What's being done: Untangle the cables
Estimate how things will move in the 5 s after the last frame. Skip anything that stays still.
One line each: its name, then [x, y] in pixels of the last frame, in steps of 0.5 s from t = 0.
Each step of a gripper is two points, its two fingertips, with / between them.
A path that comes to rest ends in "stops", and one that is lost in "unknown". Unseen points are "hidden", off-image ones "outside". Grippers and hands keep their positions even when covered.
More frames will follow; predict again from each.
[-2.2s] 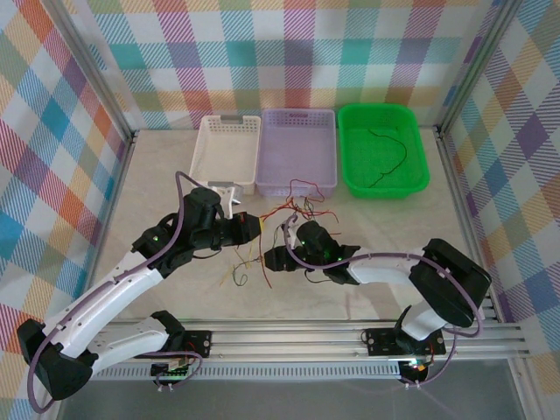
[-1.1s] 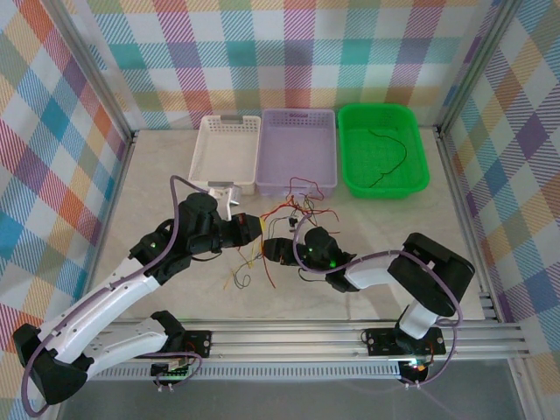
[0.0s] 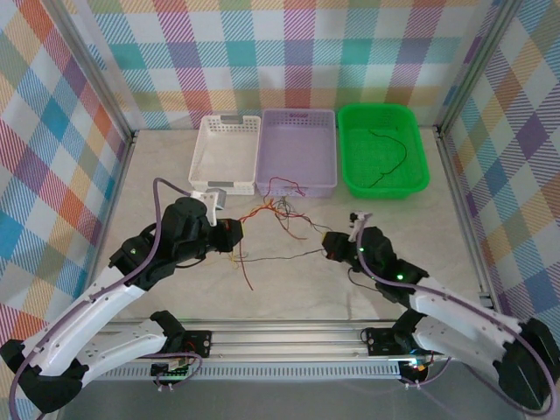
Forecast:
red cable: [261, 234] [255, 236] [247, 238] [243, 238] [249, 234] [267, 243] [276, 247] [276, 247] [276, 249] [276, 249] [269, 252]
red cable: [278, 203] [289, 213] [284, 214] [285, 214] [287, 215] [293, 213] [308, 223] [312, 223] [314, 224] [314, 225] [306, 228]
yellow cable: [254, 226] [249, 231] [243, 236] [243, 236] [247, 234] [252, 241] [267, 245] [271, 246] [274, 246] [274, 248] [267, 249]
yellow cable: [249, 233] [241, 236] [234, 241] [232, 241] [233, 240] [240, 246] [255, 249] [259, 249] [261, 249] [261, 250] [253, 251]
black cable: [294, 242] [334, 247] [361, 236] [375, 245] [368, 241] [365, 243] [331, 255] [342, 251] [339, 265] [332, 262] [331, 263]
black cable: [285, 211] [304, 223] [306, 223] [296, 229] [305, 232] [320, 235] [333, 241] [338, 241] [333, 241] [330, 241] [320, 244]
robot's left gripper: [242, 227]/[242, 227] [229, 229]/[230, 229] [214, 239]/[215, 239] [208, 240]/[209, 239] [210, 235]/[211, 235] [215, 236]/[225, 228] [262, 226]/[281, 223] [296, 241]/[315, 242] [313, 239]/[327, 240] [323, 239]/[328, 239] [324, 244]/[324, 244]
robot's right gripper: [323, 235]/[323, 235] [366, 233]/[367, 233] [390, 226]/[391, 227] [408, 223]/[409, 223] [417, 222]/[418, 222] [372, 218]/[373, 218] [342, 218]/[342, 218] [336, 221]/[336, 221] [337, 229]/[337, 228] [336, 231]/[337, 231] [338, 233]/[339, 233]

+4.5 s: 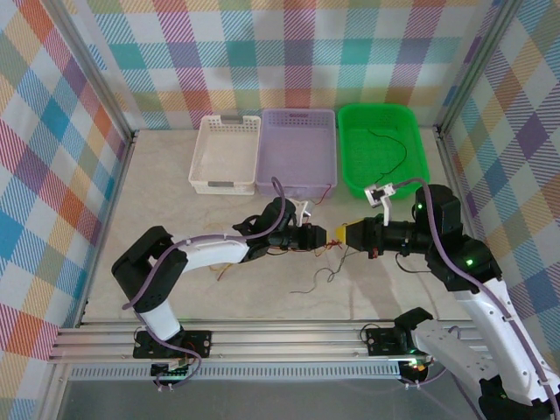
red cable: [276, 249] [269, 252] [263, 253] [254, 250] [243, 249] [229, 249] [227, 248] [227, 248] [239, 249] [258, 252] [263, 251]
red cable: [314, 225] [306, 228] [297, 230] [284, 225] [273, 222] [264, 222] [259, 221] [259, 221] [272, 221] [295, 223] [307, 229]
yellow cable: [274, 248] [267, 249] [258, 249] [246, 250] [235, 250] [225, 250] [222, 249] [222, 249] [230, 250] [243, 250] [244, 246]
yellow cable: [261, 250] [253, 251] [244, 251] [233, 252] [223, 253] [213, 254] [210, 253] [210, 253] [217, 255] [226, 255] [221, 249]
black cable: [332, 262] [331, 263] [332, 262] [341, 256] [344, 254] [335, 261] [333, 261] [333, 261] [336, 262] [338, 264] [332, 265]
black cable: [330, 241] [320, 244] [308, 245] [286, 237] [272, 233] [270, 237] [270, 235] [269, 236] [281, 234] [300, 229] [301, 228]
robot's left gripper: [323, 239]/[329, 239] [324, 244]/[324, 244] [289, 226]/[289, 226] [235, 218]/[235, 218] [213, 212]/[213, 212] [230, 206]/[230, 206] [240, 199]/[240, 199] [241, 200]/[241, 200] [240, 203]/[244, 202] [261, 237]/[280, 232] [269, 243]/[292, 247]
robot's right gripper: [336, 231]/[337, 231] [338, 233]/[339, 233] [362, 234]/[363, 234] [380, 235]/[381, 236] [386, 236]/[387, 236] [357, 216]/[368, 219] [308, 229]/[321, 224] [284, 240]/[295, 233] [292, 223]/[293, 222] [292, 216]/[293, 215] [293, 211]/[293, 210]

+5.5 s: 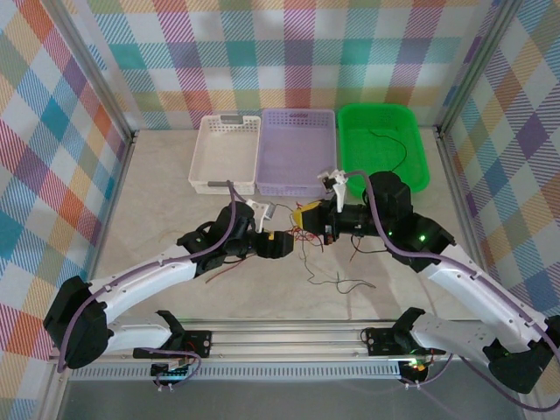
red cable: [267, 251] [272, 249] [269, 271] [271, 261] [275, 259] [278, 258] [277, 253] [269, 251] [239, 254] [235, 223] [252, 200]
red cable: [319, 235] [321, 237] [322, 270] [320, 245] [326, 252] [331, 258] [326, 251] [333, 239] [375, 216] [371, 227] [348, 238]
yellow cable: [246, 242] [249, 241] [250, 249] [255, 245] [257, 242] [259, 240] [275, 232] [292, 229] [309, 243] [301, 241] [293, 245]
yellow cable: [216, 243] [219, 241] [222, 241] [229, 239] [231, 236] [233, 234] [252, 233] [266, 234] [264, 239] [268, 234] [255, 237]
black cable: [326, 267] [326, 267] [325, 270] [325, 269] [325, 268] [325, 267] [327, 261] [333, 255] [352, 250] [349, 257] [343, 265]
black cable: [301, 226] [304, 226] [301, 248] [298, 234] [300, 233] [302, 231] [312, 218] [331, 205] [373, 198] [360, 221] [322, 241]
robot's left gripper: [273, 237]/[293, 242] [285, 239]/[292, 242] [282, 241]/[292, 247] [282, 249]/[294, 261] [282, 241]/[299, 257] [284, 235]/[300, 249] [293, 239]/[293, 239] [271, 242]/[271, 242] [220, 233]/[220, 233] [228, 211]/[228, 211] [248, 194]/[248, 194]
robot's right gripper: [294, 216]/[294, 215] [291, 216]/[291, 216] [295, 217]/[295, 216] [293, 216]/[293, 215] [290, 218]/[290, 218] [289, 220]/[289, 219] [293, 219]/[293, 218] [367, 167]/[367, 167] [398, 171]/[398, 171] [354, 196]/[354, 197] [316, 216]/[322, 216]

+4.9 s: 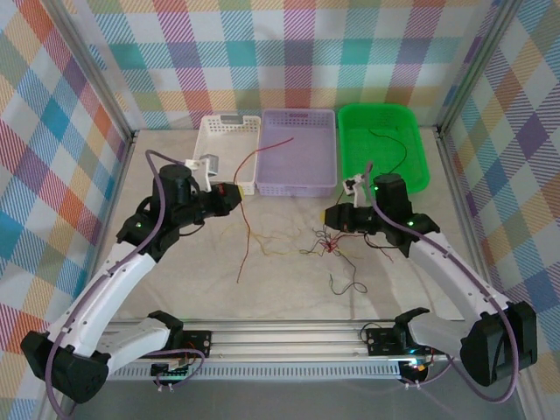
red cable: [248, 199] [270, 207] [273, 199] [281, 199] [289, 198] [293, 201] [296, 202] [304, 178] [306, 150] [301, 116] [302, 130]
red cable: [348, 239] [346, 236] [341, 230] [340, 236] [338, 241] stops
yellow cable: [295, 246] [288, 243] [285, 240] [286, 244] [286, 249] stops
yellow cable: [256, 237] [251, 238] [248, 238] [251, 243] [253, 247] [255, 251] [255, 254] [256, 259] stops
black cable: [323, 241] [319, 239] [318, 233] [313, 240] [308, 247] [305, 250] stops
robot's left gripper: [242, 191]/[242, 191] [268, 197]/[268, 197] [271, 192]/[271, 192] [274, 188]/[274, 188] [285, 190]/[285, 190] [287, 189]/[287, 189] [283, 189]/[286, 188] [269, 207]/[274, 207] [222, 214]/[236, 215] [209, 225]/[225, 225] [208, 227]/[225, 226]
robot's right gripper: [321, 217]/[323, 217] [301, 214]/[310, 210] [300, 204]/[313, 199] [312, 217]/[333, 214] [290, 228]/[302, 217] [282, 223]/[286, 219] [289, 221]/[290, 221] [297, 204]/[297, 204] [299, 148]/[300, 147] [284, 118]/[285, 118] [285, 146]/[285, 146]

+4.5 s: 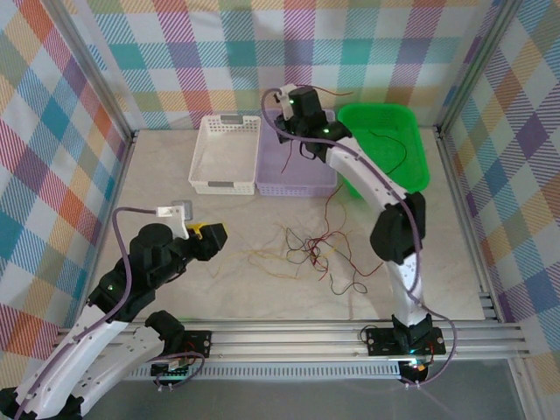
red cable: [301, 116] [302, 130] [304, 143] [307, 148] stops
red cable: [336, 243] [336, 243] [336, 243] [336, 243] [336, 243] [335, 243] [332, 240] [317, 226] [306, 215] [311, 218] [316, 221]
yellow cable: [289, 252] [289, 252] [289, 252] [289, 252] [288, 252] [287, 250] [281, 242] [261, 206] [245, 177] [247, 177] [245, 172]
yellow cable: [257, 262] [257, 262] [257, 262] [257, 262] [258, 262] [258, 262] [257, 258] [250, 241] [243, 228] [243, 231] [245, 233]
black cable: [342, 267] [342, 267] [342, 267] [342, 267] [342, 267] [342, 267] [339, 266] [323, 261] [311, 257] [315, 258] [319, 262]
black cable: [304, 249] [304, 249] [304, 249] [304, 249] [303, 248] [303, 245] [299, 239] [282, 220] [270, 205] [275, 209] [278, 217]
robot's left gripper: [209, 225]/[225, 225] [208, 227]/[225, 226] [209, 228]/[226, 227] [223, 235]/[241, 235] [222, 249]/[242, 248] [226, 254]/[238, 254] [234, 246]/[234, 246] [224, 196]/[224, 196] [222, 163]/[222, 163] [230, 163]/[230, 163] [220, 158]/[220, 158]
robot's right gripper: [284, 118]/[284, 118] [285, 147]/[285, 147] [283, 172]/[284, 172] [285, 143]/[304, 141] [309, 187]/[332, 183] [321, 208]/[349, 200] [333, 225]/[361, 216] [340, 230]/[369, 222] [313, 241]/[337, 232] [274, 229]/[291, 221] [285, 218]/[287, 217]

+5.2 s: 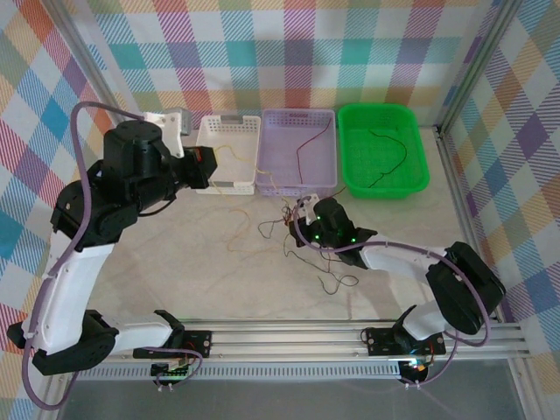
red cable: [318, 222] [327, 234] [328, 241] [327, 245] [325, 251] [323, 255] [320, 253] [314, 242] [310, 241] stops
yellow cable: [243, 169] [231, 94] [214, 125] [217, 142] [229, 148] [234, 148] [235, 143] stops
yellow cable: [246, 234] [252, 237] [256, 242] [261, 248] [268, 255] [274, 261] [273, 259] [272, 254] stops
black cable: [321, 263] [327, 263] [329, 264] [329, 265] [324, 267] [318, 269] [314, 268] [304, 265] stops
black cable: [279, 220] [293, 227] [297, 229] [297, 231] [295, 232] [294, 233] [293, 229] [288, 218] [285, 215] stops
robot's left gripper: [214, 153]/[214, 153] [186, 111]/[186, 111] [182, 108]/[182, 108] [195, 126]/[195, 126] [214, 143]/[214, 143] [218, 147]/[218, 147] [211, 154]/[237, 148] [211, 164]/[241, 152] [257, 219]/[277, 214] [269, 231]/[283, 231] [272, 239]/[273, 239]
robot's right gripper: [290, 223]/[291, 223] [305, 230]/[306, 230] [310, 229]/[311, 229] [311, 233]/[312, 232] [311, 235]/[312, 234] [310, 236]/[311, 235] [309, 235]/[310, 234] [304, 220]/[305, 219] [298, 215]/[299, 214] stops

